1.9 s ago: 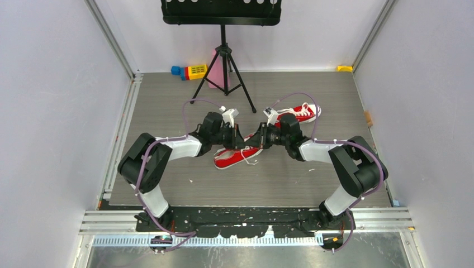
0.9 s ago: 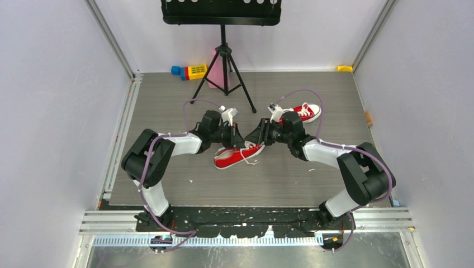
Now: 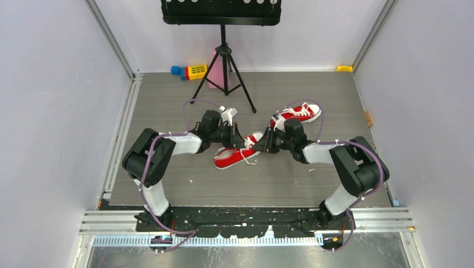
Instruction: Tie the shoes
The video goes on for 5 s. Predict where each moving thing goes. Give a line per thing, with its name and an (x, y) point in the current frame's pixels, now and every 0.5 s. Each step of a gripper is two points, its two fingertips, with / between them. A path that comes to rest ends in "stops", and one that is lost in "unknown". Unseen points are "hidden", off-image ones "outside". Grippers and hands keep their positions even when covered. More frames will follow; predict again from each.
robot's left gripper: (248, 146)/(248, 146) (248, 145)/(248, 145) (247, 145)/(248, 145) (245, 145)/(245, 145) (238, 146)/(239, 146) (240, 144)/(242, 145) stops

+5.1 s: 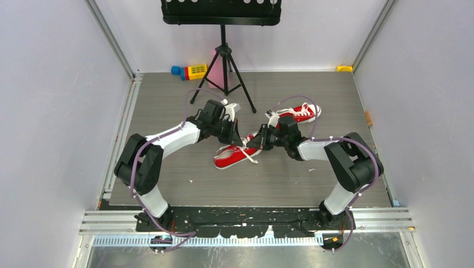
robot's left gripper: (242, 145)/(242, 145) (239, 147)/(240, 147) (233, 144)/(233, 145) (229, 143)/(229, 143) (225, 146)/(226, 146) (223, 147)/(223, 147) (221, 148)/(222, 149) (221, 148)/(222, 149) (221, 148)/(222, 149) (221, 148)/(222, 148) (209, 141)/(222, 147)
robot's right gripper: (247, 145)/(247, 145) (248, 145)/(248, 145) (250, 144)/(250, 144) (253, 149)/(253, 149) (252, 157)/(252, 157) (255, 158)/(255, 158) (256, 159)/(256, 159) (258, 159)/(258, 159) (259, 159)/(259, 159) (260, 158)/(260, 158) (255, 155)/(272, 155)

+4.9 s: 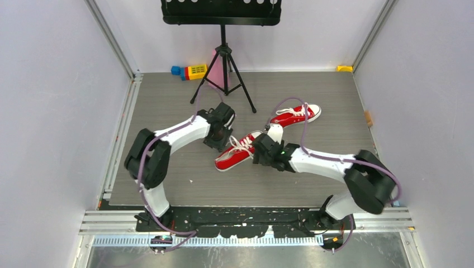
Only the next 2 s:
robot's left gripper: (213, 146)/(221, 150) (183, 131)/(204, 133) (157, 140)/(179, 135) (160, 138)/(180, 136) (167, 132)/(187, 132)
robot's right gripper: (257, 157)/(271, 158) (272, 134)/(291, 137) (316, 126)/(336, 134) (309, 134)/(329, 137) (315, 128)/(334, 134)

